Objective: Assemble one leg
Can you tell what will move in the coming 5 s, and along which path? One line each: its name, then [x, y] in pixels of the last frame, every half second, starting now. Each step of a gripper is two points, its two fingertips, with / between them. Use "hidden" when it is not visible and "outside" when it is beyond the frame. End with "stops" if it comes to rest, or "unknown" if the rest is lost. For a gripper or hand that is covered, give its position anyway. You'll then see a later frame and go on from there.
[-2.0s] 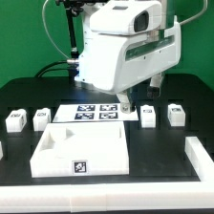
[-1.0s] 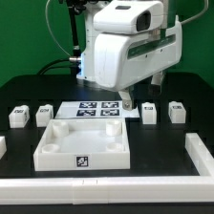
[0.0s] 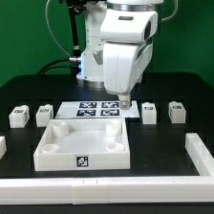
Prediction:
white square tabletop: [83, 145] [83, 145] [83, 145] [83, 145] [83, 145] [84, 145] [86, 145] [103, 149] [130, 154] [145, 158] [147, 158]
robot gripper: [125, 108]/[135, 93] [111, 110]/[113, 95] [84, 121]/[87, 105] [85, 128]/[88, 111] [87, 135]/[89, 118] [87, 130]/[88, 124] [86, 128]/[87, 124] [101, 131]/[101, 127] [126, 134]/[126, 130] [139, 137]/[138, 133] [138, 142]/[137, 131]

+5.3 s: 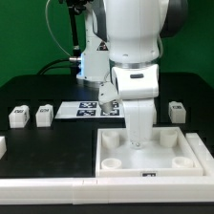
robot gripper: [136, 146]/[135, 129] [139, 137]/[137, 119] [136, 122]/[136, 105] [129, 119]/[145, 102] [139, 116]/[164, 102] [154, 112]/[185, 104] [164, 109]/[201, 106] [160, 113]/[195, 111] [161, 115]/[191, 114] [166, 115]/[188, 114] [171, 115]/[185, 115]

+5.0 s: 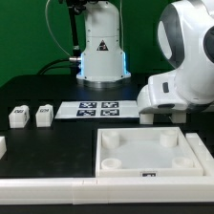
white table leg with tags: [178, 112] [179, 99] [181, 86] [184, 91] [160, 88] [152, 87] [158, 97] [165, 108] [172, 119] [177, 127] [182, 135]
robot gripper: [171, 115]/[185, 115] [171, 102]/[186, 101] [172, 88]/[188, 87] [175, 93]/[191, 91] [150, 88]/[168, 86] [141, 87]/[159, 85] [148, 97]/[167, 95] [154, 108]/[175, 105] [160, 118]/[183, 115] [164, 125]/[188, 121] [169, 133]/[193, 129]

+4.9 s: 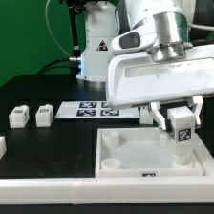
white table leg with tags: [182, 133] [185, 139] [186, 141] [186, 142] [186, 142] [185, 142] [185, 142] [185, 142] [184, 141] [185, 142] [188, 143]
robot gripper: [168, 130]/[192, 127] [172, 137]/[196, 133] [170, 139]/[205, 134] [167, 136]/[210, 129] [166, 129]/[209, 122] [159, 130]/[202, 121] [158, 132]/[202, 123] [170, 132]/[207, 125] [174, 131]/[195, 128] [172, 129]/[191, 133] [176, 127]/[197, 135]

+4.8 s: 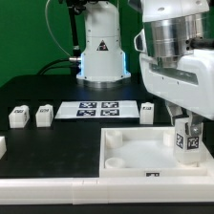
robot gripper: [179, 126]/[192, 134] [171, 128]/[205, 136] [170, 131]/[210, 133] [171, 135]/[212, 129] [177, 135]/[204, 130] [178, 133]/[200, 133] [178, 131]/[194, 138] [176, 131]/[201, 139] [170, 134]/[212, 136] [170, 139]/[211, 132] [176, 140]/[204, 132]

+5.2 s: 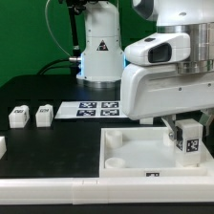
robot gripper: [181, 140]/[200, 134] [178, 138]/[197, 137] [176, 136]/[194, 141] [176, 135]/[191, 143] [173, 134]/[199, 145] [168, 137]/[208, 141] [169, 140]/[212, 135] [176, 140]/[210, 135] [179, 139]/[201, 138] [174, 137]/[197, 141] [180, 135]/[198, 143]

